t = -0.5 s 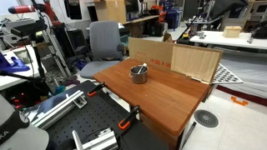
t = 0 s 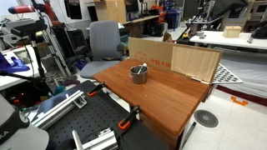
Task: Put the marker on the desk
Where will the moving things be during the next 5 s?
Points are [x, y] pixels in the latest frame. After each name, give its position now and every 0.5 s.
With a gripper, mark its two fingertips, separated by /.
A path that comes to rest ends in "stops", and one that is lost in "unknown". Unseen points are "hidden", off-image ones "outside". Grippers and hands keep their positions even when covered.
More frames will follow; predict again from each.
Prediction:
gripper: [77, 19]/[73, 18] [78, 19]/[73, 18] [103, 29]/[96, 27] [129, 42]/[117, 40] [139, 53]/[129, 49] [142, 58]/[134, 55] [149, 63]/[141, 60] [148, 66]/[141, 64] [148, 67]/[144, 65] [148, 67]/[146, 66] [149, 65]/[147, 64]

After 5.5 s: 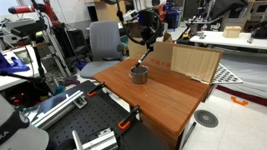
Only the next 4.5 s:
black and white marker: [143, 57] [155, 61] [158, 73] [161, 83] [162, 89] [162, 90] stops
gripper: [152, 51]/[150, 50] [166, 54]/[164, 53] [168, 69]/[166, 67] [173, 79]/[170, 77] [172, 86]/[170, 84] [174, 88]/[168, 83] [178, 86]/[168, 78] [180, 80]/[170, 73] [184, 53]/[173, 49] [182, 52]/[172, 48]

